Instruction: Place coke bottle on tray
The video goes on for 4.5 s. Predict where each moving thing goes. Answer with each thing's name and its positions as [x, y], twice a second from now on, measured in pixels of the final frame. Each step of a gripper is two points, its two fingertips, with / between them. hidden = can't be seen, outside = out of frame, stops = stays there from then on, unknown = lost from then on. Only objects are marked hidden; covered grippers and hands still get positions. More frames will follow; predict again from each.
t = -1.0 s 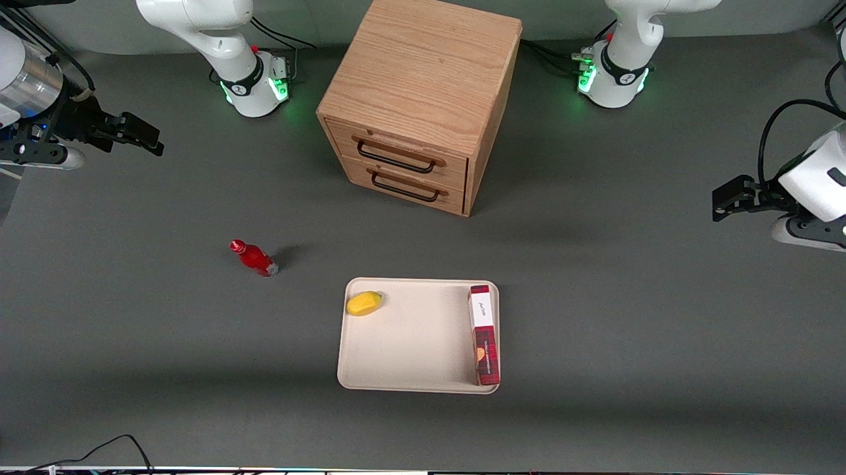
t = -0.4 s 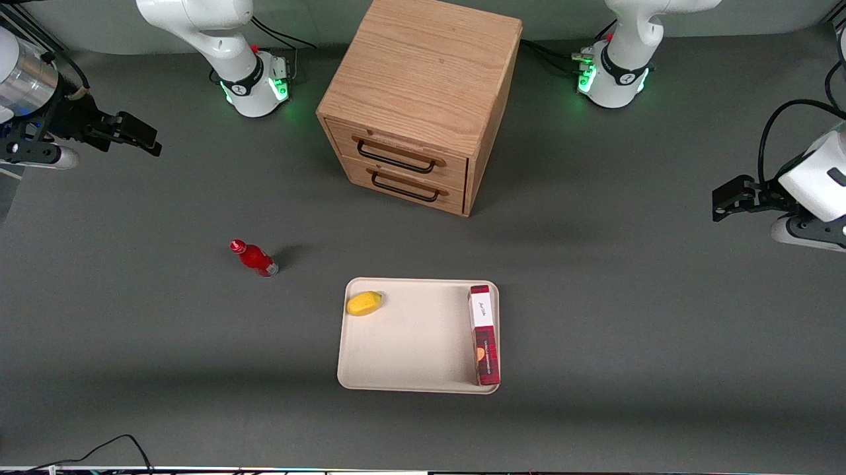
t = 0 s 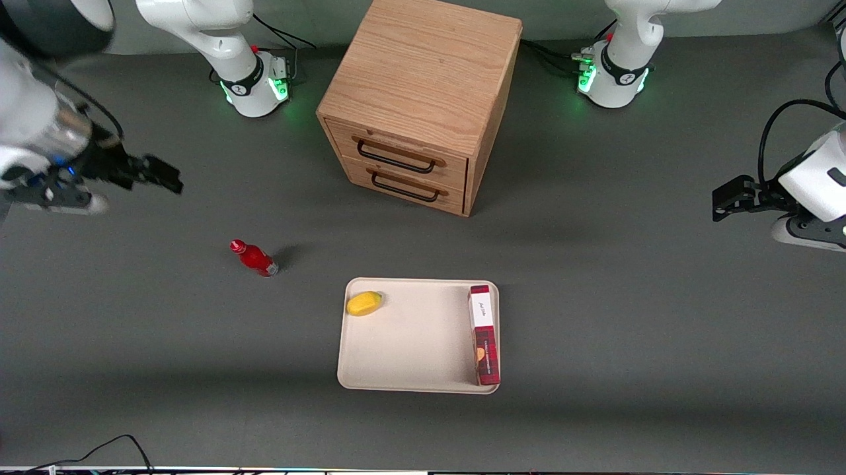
red coke bottle: [256, 259] [256, 259] [256, 259] [256, 259] [233, 253] [207, 239] [254, 274] [323, 325] [353, 349] [353, 350]
gripper: [136, 187]/[181, 191] [212, 248]/[248, 255] [229, 247]/[264, 253] [237, 249]/[255, 252] [222, 245]/[236, 246] [160, 214]/[178, 215] [260, 288]/[274, 296] [323, 331]/[333, 341] [337, 334]/[349, 347] [299, 311]/[334, 335]

